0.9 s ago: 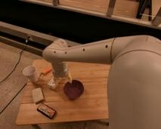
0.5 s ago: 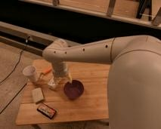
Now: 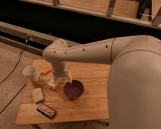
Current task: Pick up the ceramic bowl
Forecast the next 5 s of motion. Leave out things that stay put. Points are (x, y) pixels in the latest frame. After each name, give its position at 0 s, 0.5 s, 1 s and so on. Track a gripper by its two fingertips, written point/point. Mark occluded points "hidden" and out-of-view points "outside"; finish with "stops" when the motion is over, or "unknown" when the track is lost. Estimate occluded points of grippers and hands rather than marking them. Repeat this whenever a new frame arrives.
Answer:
robot's right gripper: (56, 84)/(72, 82) (56, 84)/(72, 82) (56, 84)/(72, 82) (56, 84)/(72, 82) (56, 84)/(72, 82) (61, 82)/(77, 82) (75, 83)/(91, 85) (74, 83)/(89, 85) (76, 82)/(90, 82) (75, 81)/(89, 80) (74, 83)/(87, 80)

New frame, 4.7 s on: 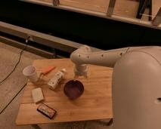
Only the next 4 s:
purple ceramic bowl: (74, 90) (74, 90) (74, 90) (74, 90) (74, 90) (73, 89) (68, 84) (66, 78) (65, 73)
robot's right gripper: (74, 81)/(88, 80) (75, 84)/(87, 80) (76, 85)/(87, 79) (75, 85)/(86, 80) (74, 87)/(84, 82) (78, 86)/(81, 84) (74, 80)/(75, 80) (72, 75)/(72, 74) (73, 69)/(75, 69)

